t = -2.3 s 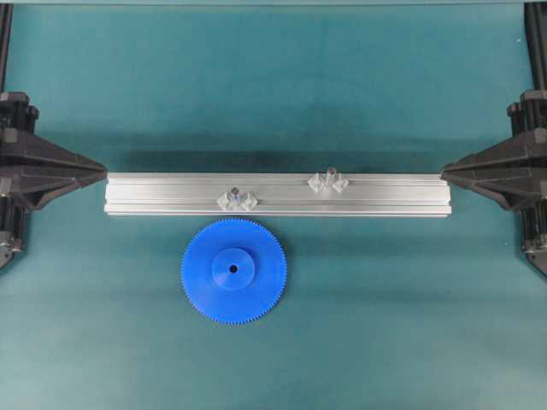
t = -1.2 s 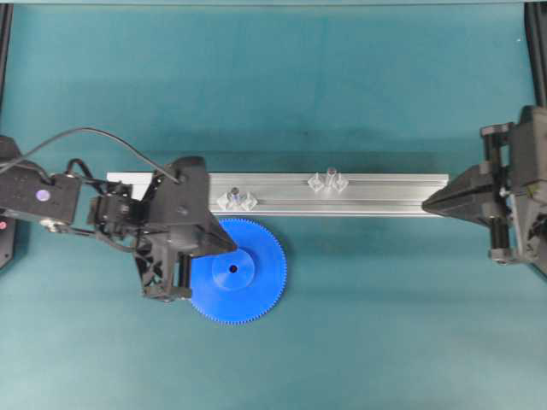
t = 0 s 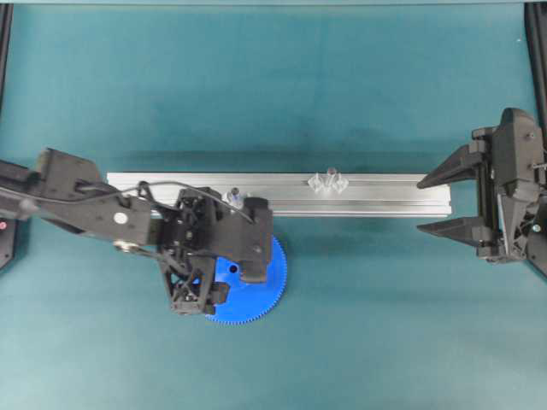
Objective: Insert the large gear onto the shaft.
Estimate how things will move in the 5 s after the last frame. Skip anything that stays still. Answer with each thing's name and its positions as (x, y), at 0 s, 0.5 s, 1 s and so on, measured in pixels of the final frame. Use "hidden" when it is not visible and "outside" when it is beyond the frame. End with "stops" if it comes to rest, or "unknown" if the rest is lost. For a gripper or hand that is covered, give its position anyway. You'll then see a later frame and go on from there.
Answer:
large blue gear: (233, 271) (233, 271) (233, 271) (233, 271) (253, 272) (305, 219) (334, 191) (340, 173) (337, 174) stops
robot's left gripper: (229, 262) (238, 266) (241, 268) (242, 267) (253, 265) (298, 223) (339, 182) (349, 165) (336, 171) (327, 175) (325, 177)
robot's right gripper: (434, 203) (443, 203) (454, 202) (454, 202) (454, 201) (464, 198) (479, 197) stops

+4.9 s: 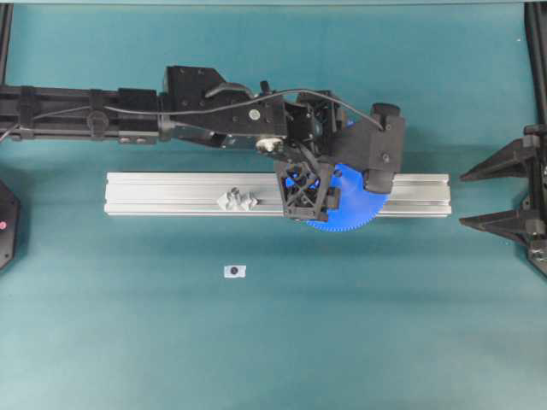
large blue gear: (336, 178) (338, 181) (338, 179) (338, 177) (338, 173) (332, 167) stops
robot's left gripper: (326, 176) (326, 182) (326, 175) (324, 171) (323, 167) (316, 159) (329, 168) (333, 167) (341, 164) (337, 163) (337, 158)

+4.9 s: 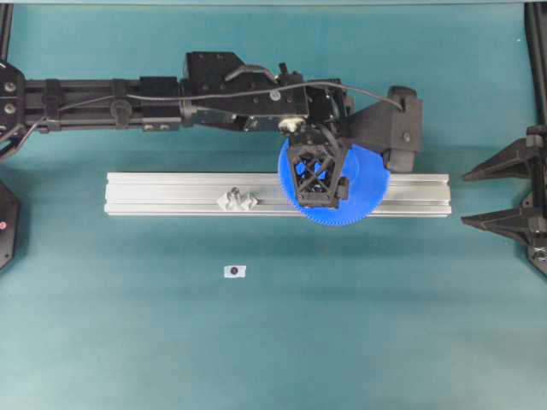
robot's left gripper: (337, 159) (336, 156) (334, 154) (338, 151) (310, 145) (283, 136) (241, 144) (215, 155) (194, 178) (167, 176) (158, 181)
robot's right gripper: (482, 196) (482, 196) (482, 196) (482, 196) (485, 193) (493, 165) (494, 164) (500, 162) (499, 164) (500, 164) (495, 176)

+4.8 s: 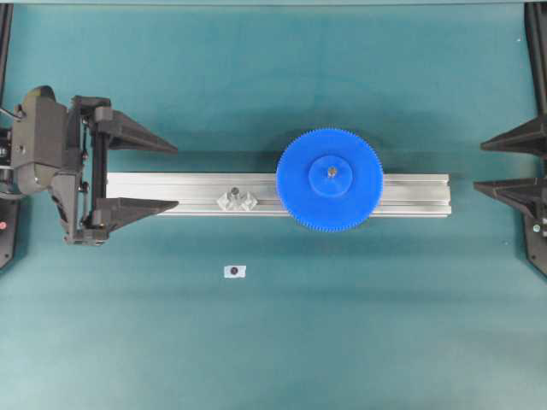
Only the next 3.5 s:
robot's left gripper: (160, 179) (158, 181) (142, 183) (109, 184) (81, 186) (64, 188) (67, 195) (70, 207)
robot's right gripper: (498, 165) (491, 199) (494, 201) stops

